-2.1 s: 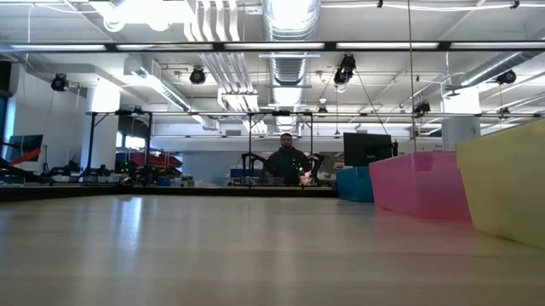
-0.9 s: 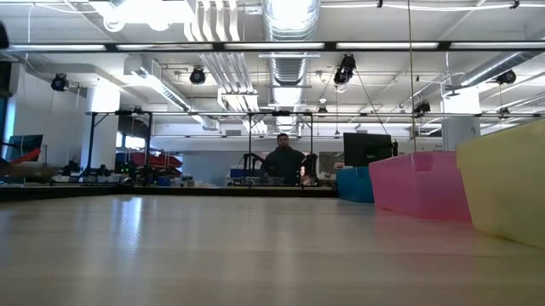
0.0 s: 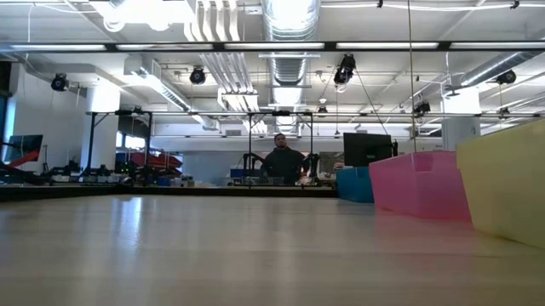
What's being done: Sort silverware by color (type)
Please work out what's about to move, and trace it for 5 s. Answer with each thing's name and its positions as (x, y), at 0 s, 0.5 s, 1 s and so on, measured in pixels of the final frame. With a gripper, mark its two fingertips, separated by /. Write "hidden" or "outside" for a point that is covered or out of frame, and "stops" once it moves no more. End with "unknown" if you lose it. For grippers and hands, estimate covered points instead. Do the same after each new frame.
gold fork: hidden hidden hidden hidden (244, 8) hidden (306, 7) (280, 12) (264, 18) (273, 25) (315, 32)

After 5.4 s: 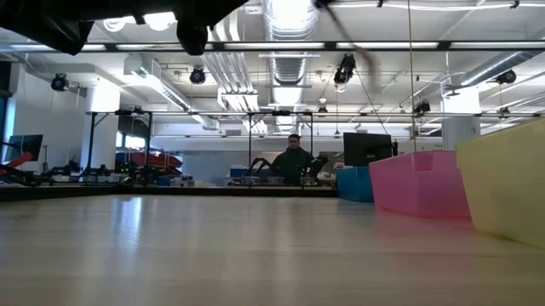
gold fork: (349, 38) (471, 99) hidden hidden hidden hidden hidden hidden hidden hidden hidden
gold fork: hidden hidden hidden hidden hidden hidden hidden hidden hidden (97, 44) (169, 42)
robot's left gripper: outside (252, 4)/outside (168, 64)/(167, 42) outside outside outside outside outside outside (143, 19)/(143, 19) (195, 16)/(195, 16)
robot's right gripper: (312, 5)/(312, 6) (458, 101)/(458, 101) (463, 139)/(464, 135) (426, 104)/(429, 107) (407, 75)/(410, 84) (397, 70)/(401, 80) (394, 69)/(398, 79) (395, 73)/(399, 82) (396, 73)/(399, 82) outside outside

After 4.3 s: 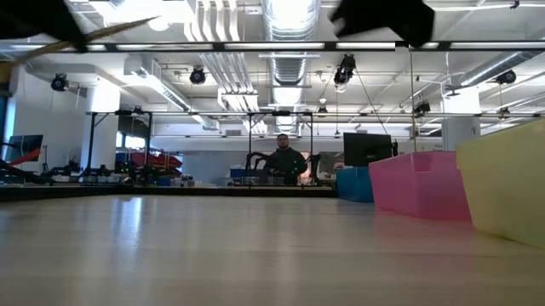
gold fork: (63, 45) (149, 42) (178, 43) (211, 49) (319, 71) (427, 92) (465, 110) hidden hidden hidden hidden
robot's left gripper: (75, 46)/(75, 45) (176, 26)/(176, 26) (205, 24)/(205, 24) (210, 27)/(210, 27) (212, 34)/(213, 33) (197, 38)/(199, 32) (143, 68)/(141, 61) outside outside outside outside
robot's right gripper: (338, 31)/(342, 42) outside outside/(232, 15) (217, 11)/(228, 27) (224, 15)/(225, 16) (390, 70)/(390, 71) (443, 106)/(444, 104) (427, 97)/(431, 95) (410, 93)/(414, 93) (422, 87)/(425, 88) (423, 87)/(425, 88)

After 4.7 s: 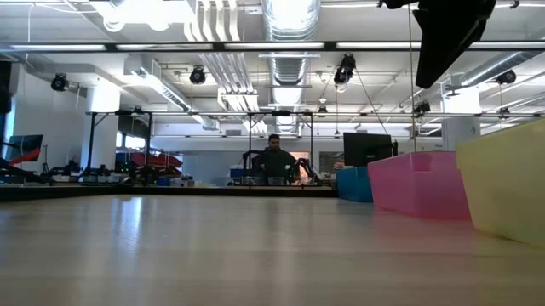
dark metal fork: hidden hidden hidden (87, 45) (222, 24) (285, 8) (307, 3) hidden hidden hidden hidden
robot's left gripper: outside outside outside (92, 39)/(92, 39) outside outside outside outside outside outside outside
robot's right gripper: (422, 87)/(425, 88) (422, 87)/(425, 88) (422, 85)/(424, 86) (386, 61)/(389, 65) outside/(356, 0) outside outside outside outside outside outside

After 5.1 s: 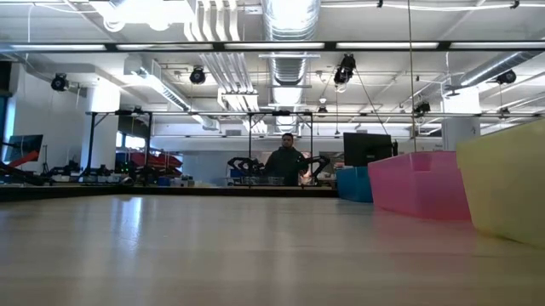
dark metal fork: hidden hidden hidden hidden hidden hidden (20, 198) (160, 48) hidden hidden hidden
robot's left gripper: outside outside outside outside outside outside outside (182, 37)/(182, 37) outside outside (273, 13)/(273, 13)

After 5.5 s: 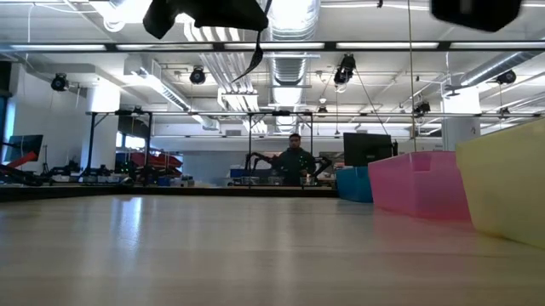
dark metal fork: (258, 39) (240, 37) (221, 49) (219, 55) (219, 57) (220, 55) (221, 56) (245, 69) (279, 83) hidden hidden
robot's left gripper: (262, 23)/(262, 23) (245, 19)/(245, 19) (226, 40)/(226, 40) (219, 54)/(219, 54) (222, 54)/(222, 54) (223, 51)/(223, 51) (224, 49)/(224, 49) (222, 47)/(225, 47) (233, 39)/(242, 40) (219, 61)/(228, 63) (213, 56)/(221, 56)
robot's right gripper: outside (274, 33)/(286, 52) (280, 66)/(293, 80) (244, 19)/(259, 33) (234, 28)/(247, 38) (229, 31)/(240, 40) (226, 27)/(230, 30) (226, 29)/(226, 29) (312, 58)/(312, 58) outside/(500, 0) outside

